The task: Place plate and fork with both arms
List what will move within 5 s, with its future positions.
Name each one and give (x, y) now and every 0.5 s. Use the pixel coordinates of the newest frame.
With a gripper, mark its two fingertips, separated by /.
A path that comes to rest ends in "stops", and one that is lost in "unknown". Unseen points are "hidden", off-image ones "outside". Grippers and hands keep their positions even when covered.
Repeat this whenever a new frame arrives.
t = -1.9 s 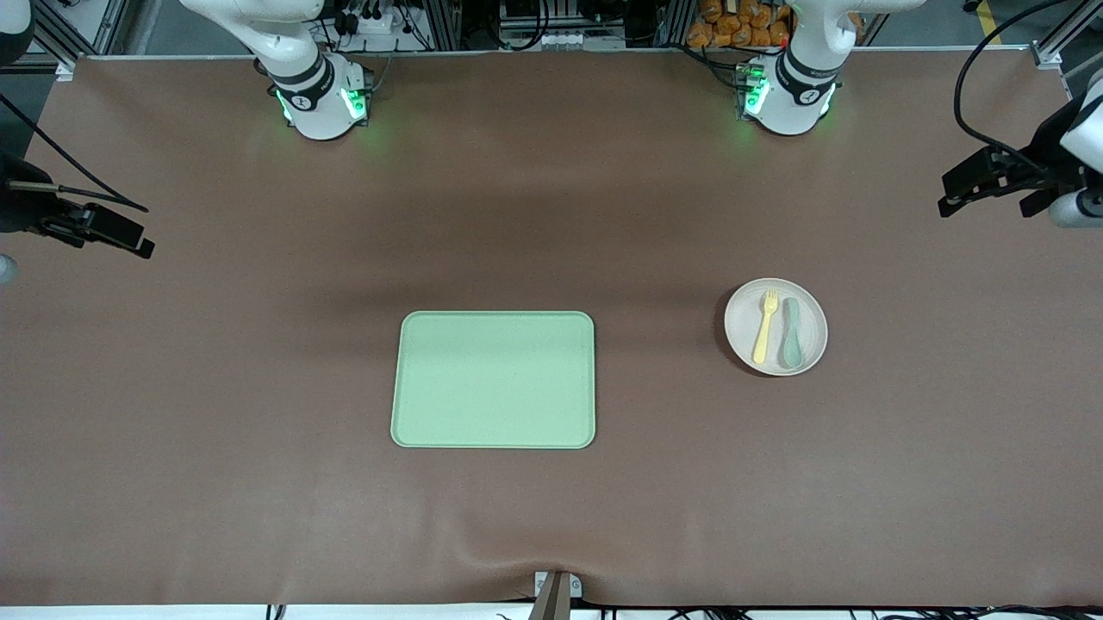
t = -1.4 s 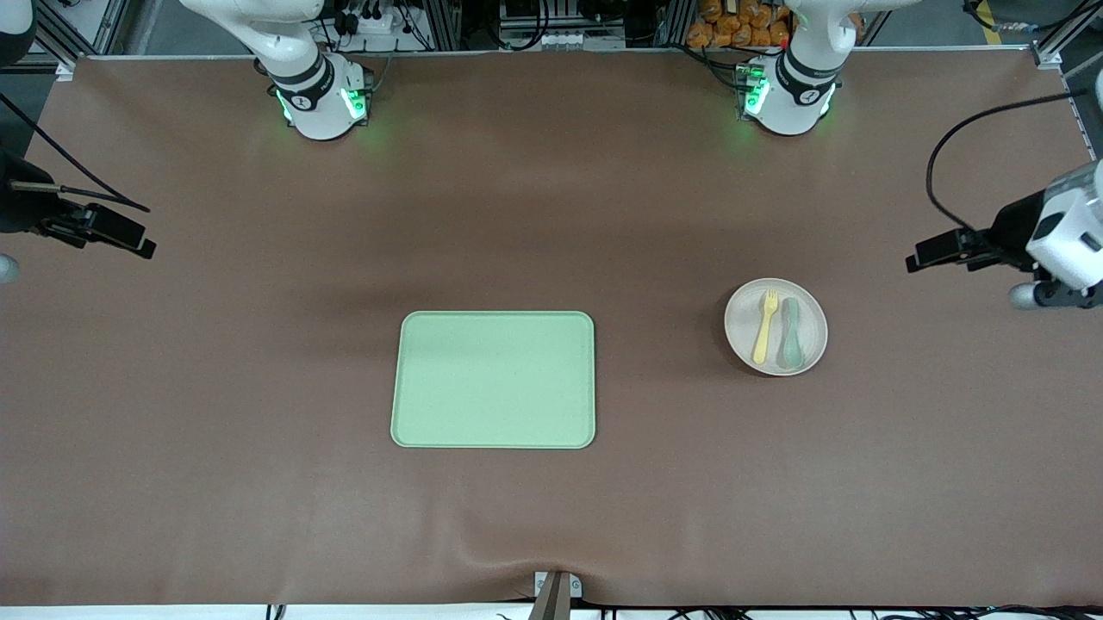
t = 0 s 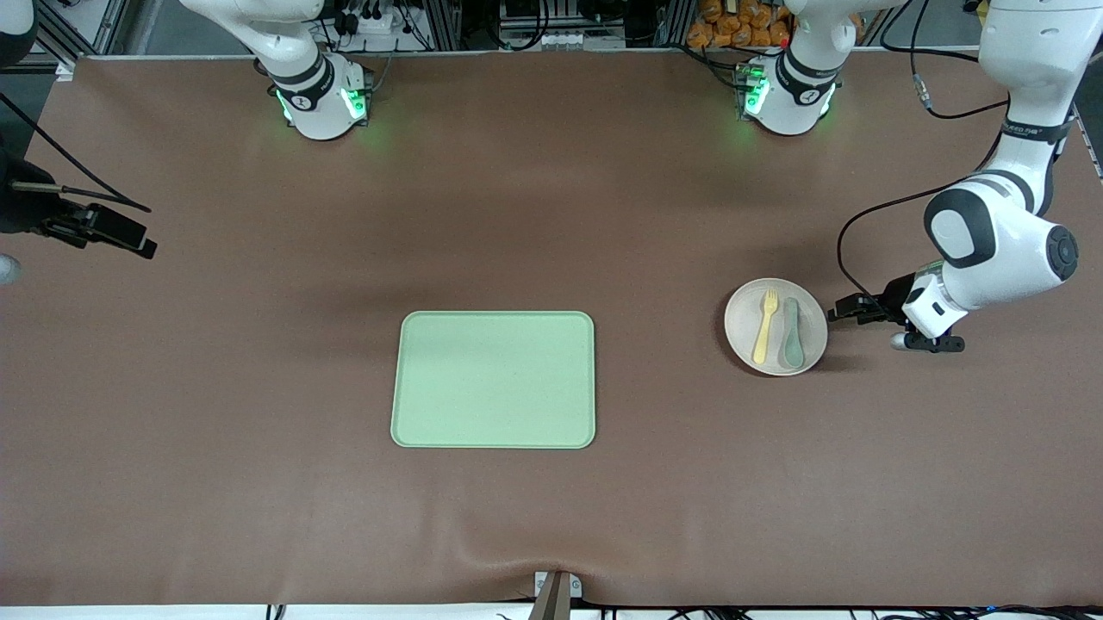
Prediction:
round beige plate: (776, 327) (776, 327) (775, 328) (773, 335) (757, 350) (726, 368) (676, 382) (613, 392) (572, 386) (532, 379) (525, 379)
yellow fork: (765, 325) (765, 325) (765, 326) (763, 330) (749, 350) (719, 368) (670, 382) (608, 392) (567, 386) (526, 379) (522, 379)
grey-green spoon: (791, 332) (791, 332) (791, 333) (790, 338) (775, 356) (745, 373) (697, 385) (635, 396) (594, 388) (552, 381) (546, 381)
robot's left gripper: (831, 318)/(858, 320) (821, 326)/(843, 326) (812, 329)/(828, 328) (815, 332)/(818, 332) (800, 348)/(802, 348) (772, 366)/(774, 366) (725, 379)/(727, 380) (647, 387)/(649, 387) (588, 373)/(590, 373) (577, 369)/(579, 369) (569, 370)/(571, 370)

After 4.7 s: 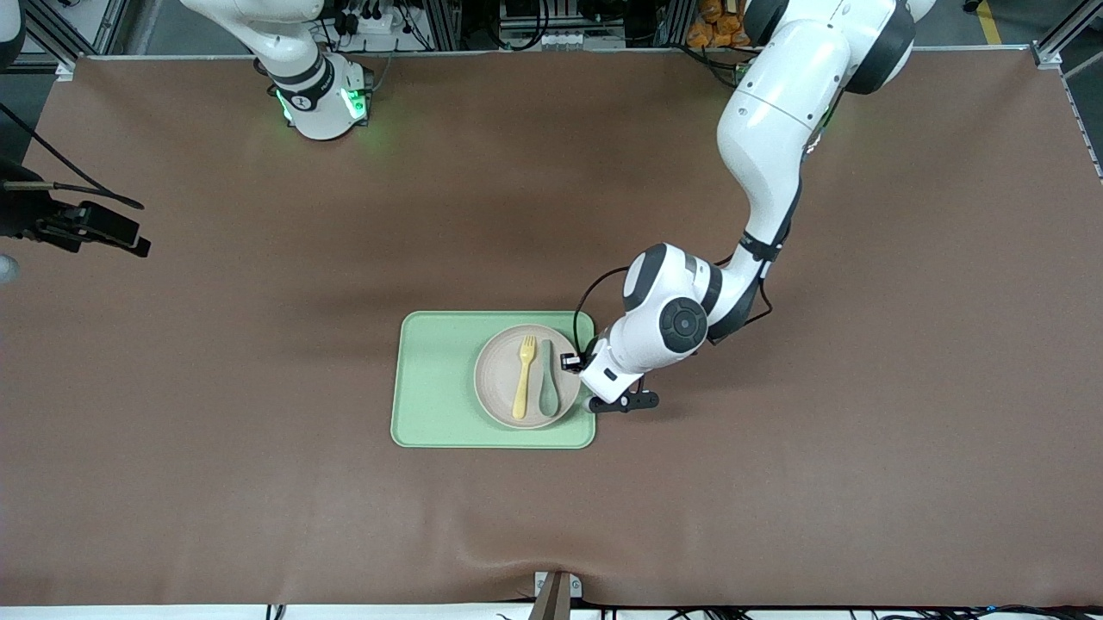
robot's left gripper: (573, 367)/(575, 367) (566, 372)/(571, 372) (553, 383)/(592, 381) (651, 373)/(706, 370) (800, 337)/(861, 329) (856, 303)/(920, 292) (903, 273)/(970, 264) (939, 255)/(1009, 249) (938, 248)/(1008, 242) (950, 237)/(1021, 232) (941, 221)/(1013, 217)
robot's right gripper: (79, 243)/(143, 247) (76, 243)/(140, 247) (78, 246)/(141, 250) (131, 248)/(193, 248) (277, 310)/(336, 310) (411, 360)/(465, 363) (474, 378)/(516, 381) (482, 373)/(517, 375) (500, 363)/(529, 364) stops

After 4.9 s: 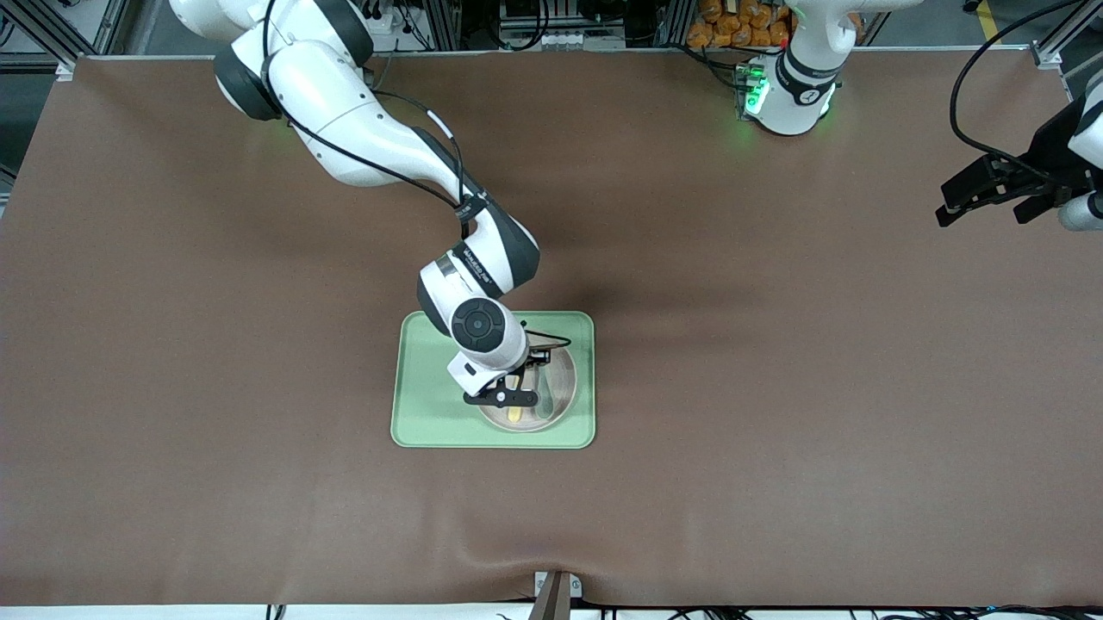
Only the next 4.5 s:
yellow fork: (521, 381) (519, 381) (490, 392) (461, 402) (443, 406) stops
robot's left gripper: (942, 221)/(1013, 218) (944, 220)/(1015, 216) (935, 213)/(1006, 210) (935, 210)/(1009, 206) (931, 219)/(1005, 218) (922, 227)/(995, 227) stops
robot's right gripper: (505, 358)/(528, 359) (508, 356)/(530, 356) (510, 358)/(524, 359) (470, 373)/(484, 375) (430, 379)/(444, 380) (420, 372)/(447, 373) (314, 369)/(368, 374) (182, 339)/(244, 343) (115, 279)/(181, 280) (120, 234)/(188, 233)

